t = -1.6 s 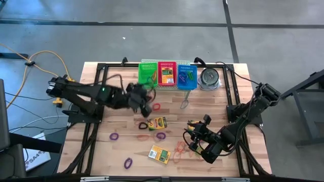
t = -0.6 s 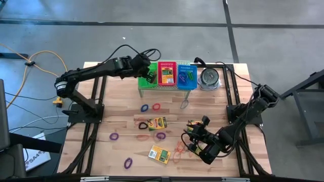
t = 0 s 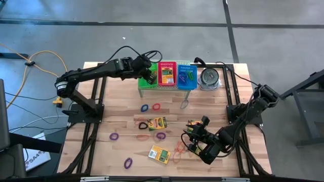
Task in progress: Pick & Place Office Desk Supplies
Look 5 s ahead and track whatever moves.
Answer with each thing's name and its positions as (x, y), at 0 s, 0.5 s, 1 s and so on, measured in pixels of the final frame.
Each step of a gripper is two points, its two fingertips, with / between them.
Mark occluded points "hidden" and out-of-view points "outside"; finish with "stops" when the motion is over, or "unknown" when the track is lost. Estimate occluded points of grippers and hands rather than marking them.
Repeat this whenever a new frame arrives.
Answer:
purple hair tie: (114, 136) (114, 136) (114, 136) hidden hidden hidden hidden hidden hidden hidden (138, 133)
robot's left gripper: (146, 68)/(150, 71) (147, 74)/(151, 77) (136, 103)/(139, 108) (125, 106)/(127, 111) (119, 120)/(121, 124) (112, 131)/(113, 136) (112, 132)/(113, 136) (112, 132)/(114, 137) (111, 132)/(112, 134) (114, 134)/(114, 134) (138, 129)/(138, 129)

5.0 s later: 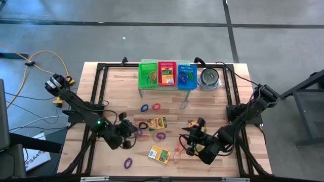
purple hair tie: (138, 133) (148, 131) (158, 128) (163, 128) (162, 129) (162, 132) (162, 133) (163, 134) (173, 125) (186, 96) (185, 82)
robot's left gripper: (138, 129)/(138, 129) (159, 123)/(159, 124) (161, 122)/(161, 122) (162, 125)/(162, 125) (162, 126)/(162, 126) (161, 132)/(162, 133) (161, 130)/(161, 131) (160, 130)/(161, 133) (159, 130)/(161, 137) (163, 133)/(163, 140) (163, 133)/(163, 140)
robot's right gripper: (180, 133)/(182, 129) (170, 129)/(172, 124) (164, 131)/(166, 127) (160, 131)/(162, 127) (161, 132)/(161, 131) (161, 134)/(161, 133) (161, 134)/(161, 134) (161, 134)/(161, 134) (170, 127)/(171, 127) (181, 96)/(181, 96) (187, 78)/(187, 78)

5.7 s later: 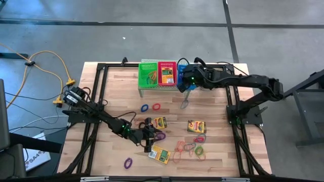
robot's right gripper: (180, 77)/(182, 75) (179, 76)/(183, 72) (180, 93)/(181, 88) (178, 85)/(179, 80) (174, 87)/(176, 81) (174, 93)/(177, 84) (178, 112)/(179, 100) (195, 127)/(199, 115) (194, 129)/(197, 118) (195, 130)/(196, 118) (192, 131)/(194, 120)

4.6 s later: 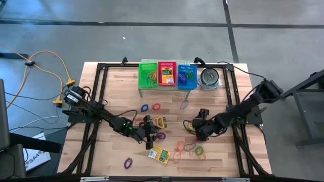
yellow crayon box: (196, 127) (194, 128) (193, 128) (193, 128) (193, 128) (192, 128) (190, 127) (184, 132) (179, 133) stops
robot's left gripper: (162, 129)/(162, 136) (162, 129)/(162, 136) (162, 129)/(162, 136) (161, 129)/(162, 136) (161, 129)/(162, 136) (161, 129)/(162, 136) (164, 129)/(164, 136) (170, 130)/(168, 136) (168, 135)/(166, 140) (171, 131)/(169, 135) (173, 128)/(172, 133)
robot's right gripper: (194, 130)/(195, 118) (191, 132)/(192, 121) (188, 134)/(189, 122) (187, 132)/(191, 121) (187, 130)/(191, 121) (187, 131)/(190, 122) (184, 132)/(186, 123) (178, 140)/(178, 130) (174, 139)/(174, 129) stops

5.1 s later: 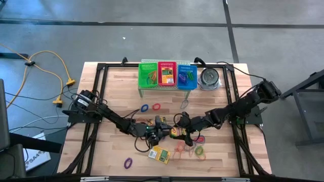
yellow crayon box: (179, 132) (179, 132) (179, 132) (179, 132) (179, 133) (179, 133) (179, 133) (177, 129) (173, 115) (172, 94) (168, 75)
robot's left gripper: (173, 128)/(172, 132) (174, 129)/(173, 134) (175, 127)/(174, 133) (175, 127)/(174, 132) (175, 131)/(174, 135) (175, 132)/(174, 134) (174, 132)/(174, 133) (174, 131)/(174, 133) (169, 119)/(169, 120) (169, 101)/(170, 103) (164, 77)/(165, 78)
robot's right gripper: (173, 138)/(172, 128) (173, 138)/(173, 128) (173, 138)/(173, 128) (173, 138)/(172, 128) (173, 138)/(173, 128) (174, 140)/(173, 130) (174, 139)/(173, 128) (174, 139)/(172, 125) (180, 139)/(180, 125) (185, 149)/(185, 134) (184, 148)/(184, 133)

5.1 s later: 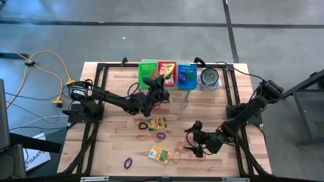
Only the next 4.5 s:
robot's left gripper: (164, 75)/(165, 76) (165, 73)/(165, 74) (164, 74)/(165, 76) (166, 74)/(167, 76) (166, 73)/(167, 74) (166, 72)/(168, 76) (168, 70)/(170, 75) (167, 69)/(170, 73) (160, 79)/(164, 83) (151, 93)/(153, 97)

